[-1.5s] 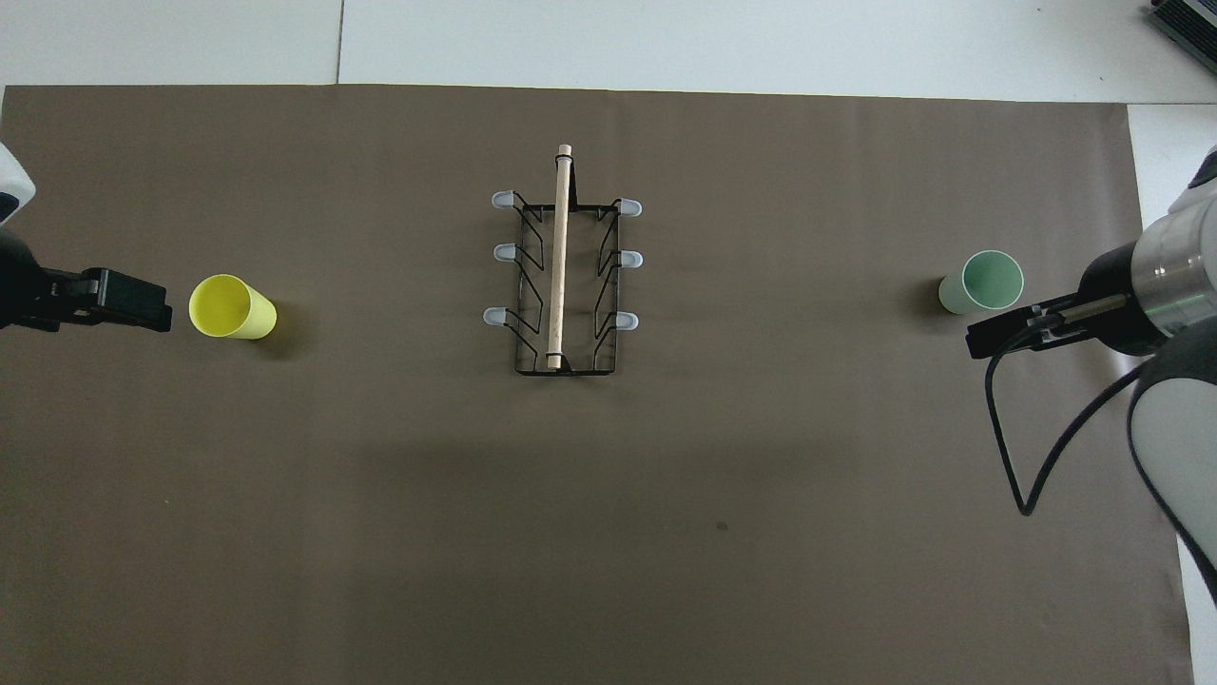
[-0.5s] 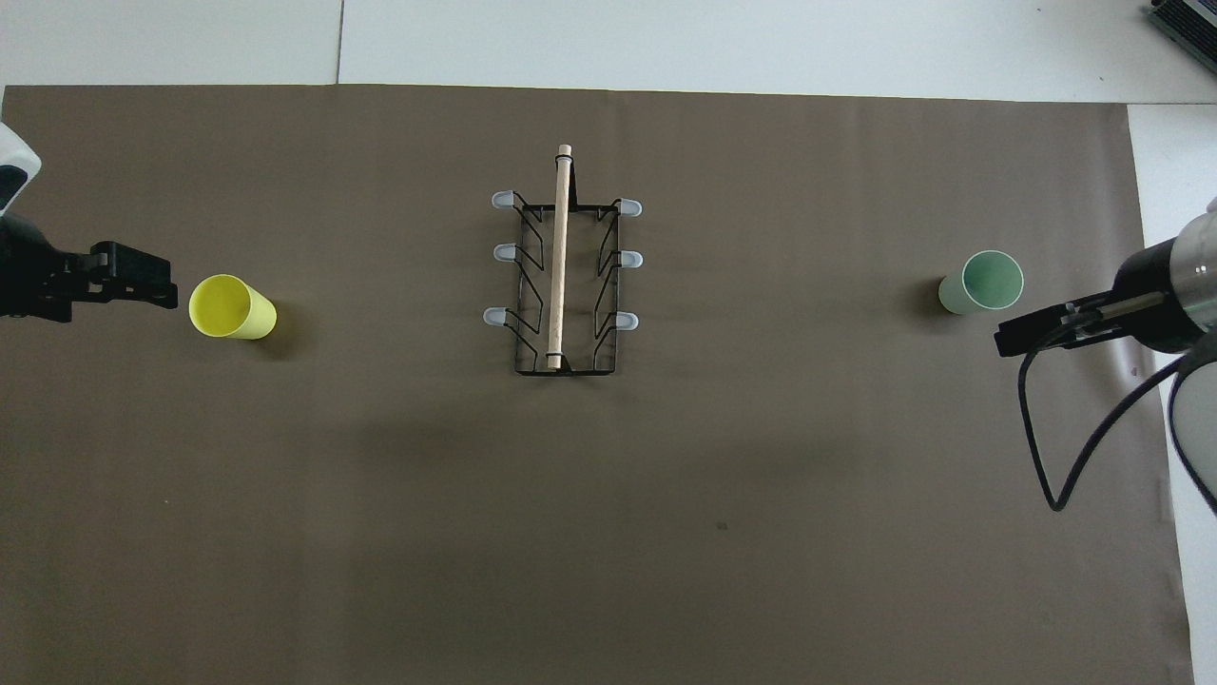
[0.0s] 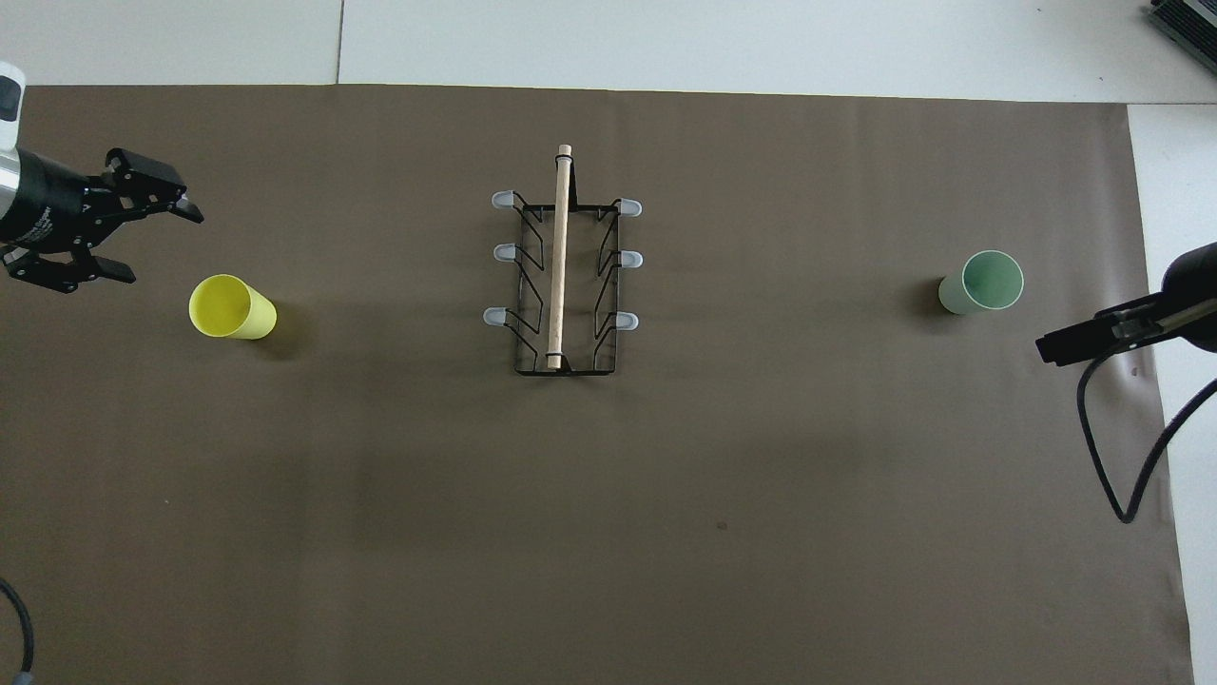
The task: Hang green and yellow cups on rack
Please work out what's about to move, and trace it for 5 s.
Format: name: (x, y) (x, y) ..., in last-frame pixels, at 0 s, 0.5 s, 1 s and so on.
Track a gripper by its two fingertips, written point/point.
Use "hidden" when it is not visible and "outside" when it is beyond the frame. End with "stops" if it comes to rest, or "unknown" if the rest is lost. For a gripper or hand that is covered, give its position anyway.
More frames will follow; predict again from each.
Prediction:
green cup: (983, 284) hidden hidden hidden (983, 284) (983, 284) (983, 284) (985, 282) (1006, 274) (1013, 266) (1022, 237)
robot's left gripper: (192, 215)/(129, 271) (155, 190)/(139, 269) (84, 205)/(115, 281) (80, 281)/(119, 337) (130, 305)/(174, 357) (158, 308)/(204, 357) (192, 297)/(237, 345) (208, 292)/(254, 339) (215, 291)/(261, 335) (230, 283)/(273, 323) (234, 283)/(268, 314)
robot's right gripper: (1138, 320)/(1048, 348) (1157, 268)/(1101, 347) (1095, 232)/(1087, 325) (995, 231)/(1028, 308) (941, 258)/(978, 323) (904, 279)/(932, 339) (921, 266)/(950, 325) (954, 251)/(985, 308) (987, 241)/(1019, 295) (996, 243)/(1020, 282) (1008, 210)/(1031, 249)

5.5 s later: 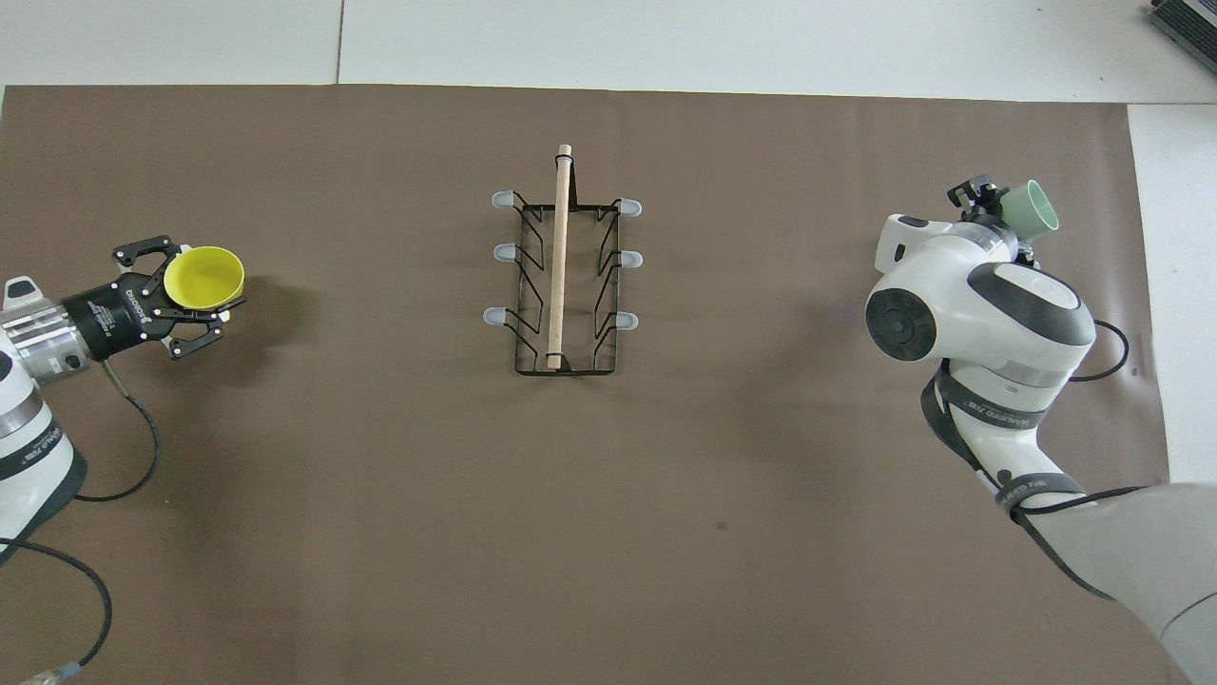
yellow cup: (205, 278) (193, 244) (186, 229) (174, 227) (151, 245) (133, 242) (167, 247) hidden hidden (287, 212) (402, 243)
green cup: (1025, 211) (1034, 201) (967, 226) (943, 228) (888, 217) (868, 209) (896, 211) (877, 230) (875, 244) (927, 254) (955, 261)
robot's left gripper: (216, 252)/(242, 296) (203, 210)/(204, 261) (206, 193)/(178, 235) (205, 193)/(161, 224) (186, 213)/(122, 232) (138, 197)/(69, 229) (170, 202)/(107, 243) (168, 191)/(120, 245) (221, 172)/(171, 224) (314, 186)/(270, 238) (433, 216)/(388, 261)
robot's right gripper: (1006, 189)/(1030, 229) (1014, 174)/(1027, 221) (983, 194)/(981, 244) (952, 210)/(933, 261) (884, 204)/(857, 252) (842, 200)/(816, 245) (868, 187)/(849, 238) (841, 200)/(828, 257) (834, 212)/(821, 268) (902, 223)/(889, 279) (923, 228)/(910, 284)

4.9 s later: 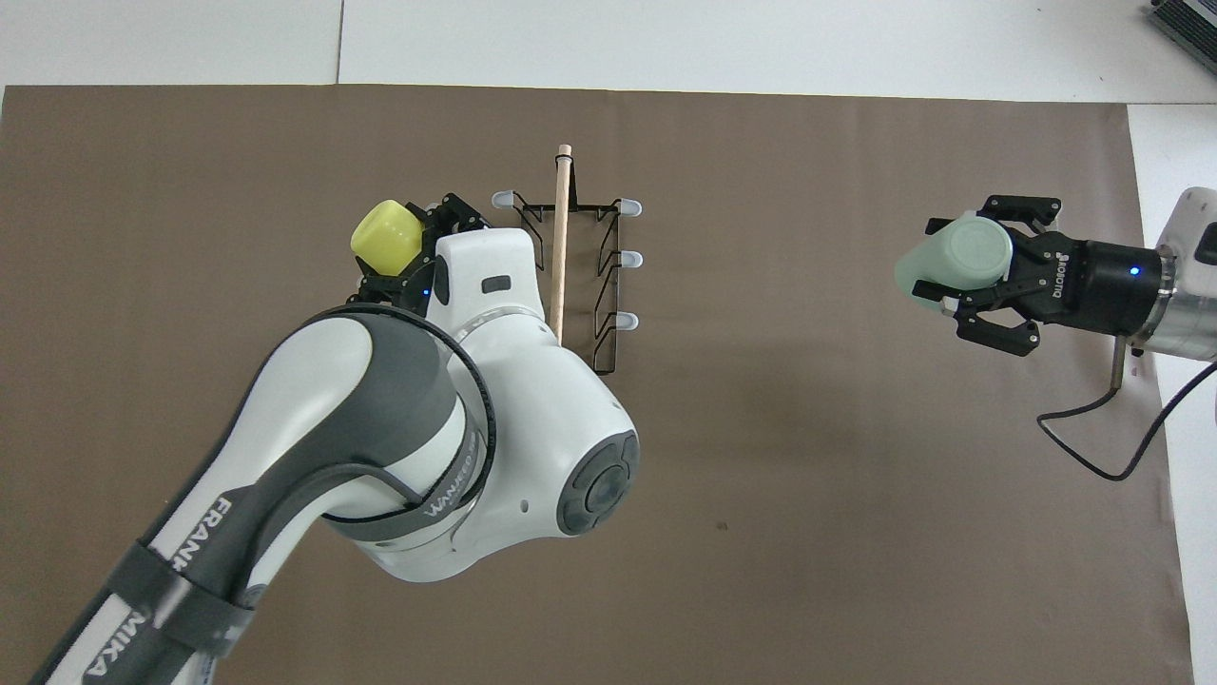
yellow cup: (390, 238) (454, 264) (458, 276) (461, 281) (469, 290) (482, 305) (489, 314) (496, 319) hidden (500, 322) (500, 322)
green cup: (955, 261) (955, 261) (949, 263) (897, 252) (860, 245) (856, 244) (856, 244) (854, 243) (828, 234) (757, 231) (697, 247)
robot's left gripper: (414, 210)/(369, 257) (472, 237)/(423, 273) (473, 247)/(426, 282) (469, 246)/(424, 283) (487, 261)/(443, 298) (493, 273)/(449, 309) (500, 279)/(455, 315) (511, 277)/(449, 328) (457, 228)/(384, 276) (360, 220)/(271, 243) (239, 215)/(146, 220)
robot's right gripper: (923, 228)/(910, 284) (922, 228)/(910, 285) (918, 229)/(906, 286) (881, 225)/(868, 283) (826, 214)/(811, 270) (828, 213)/(812, 270) (828, 213)/(812, 270) (828, 213)/(812, 270) (802, 201)/(782, 257) (738, 198)/(711, 248) (688, 214)/(655, 259)

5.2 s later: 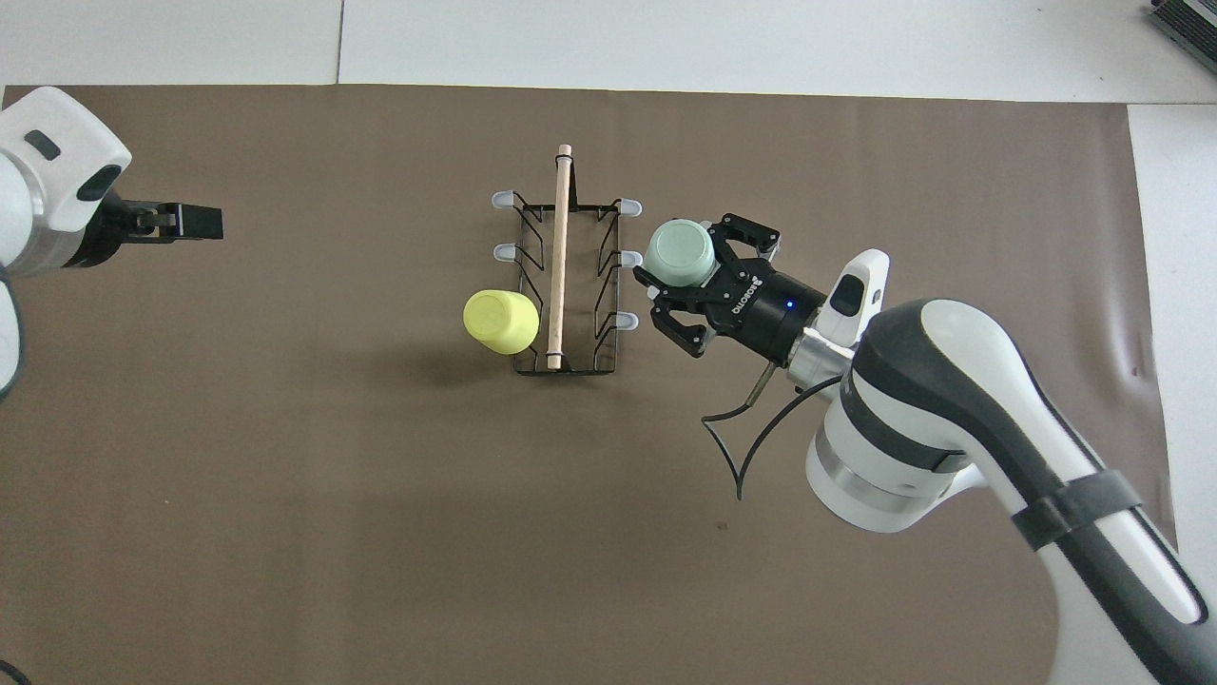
green cup: (679, 255) (640, 282) (630, 290) (626, 296) (630, 306) (633, 313) (632, 318) (620, 322) stops
robot's left gripper: (209, 227)/(116, 228) (190, 291)/(93, 286) (176, 323)/(75, 313) (150, 332)/(44, 321) stops
robot's right gripper: (669, 227)/(635, 270) (635, 251)/(601, 291) (623, 263)/(587, 300) (621, 268)/(586, 304) (626, 280)/(592, 317) (629, 286)/(595, 321) (638, 283)/(592, 331) (644, 283)/(593, 335) (669, 231)/(617, 293) (757, 172)/(718, 247) (829, 177)/(817, 255)

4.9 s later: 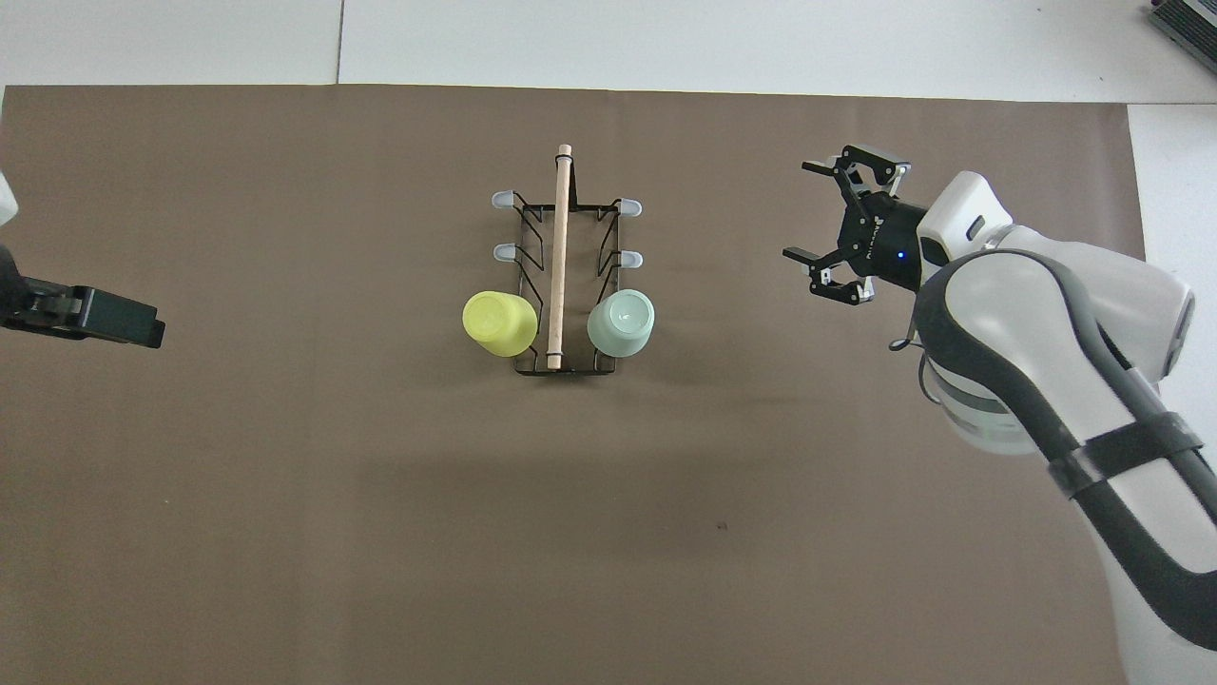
robot's right gripper: (809, 168)/(792, 247) (927, 201)/(934, 281) (954, 229)/(947, 317) (1019, 285)/(969, 354) (1068, 311)/(989, 358) (1107, 317)/(1022, 351) (1086, 307)/(994, 325) (1107, 307)/(1014, 320) (1095, 308)/(1002, 321) stops

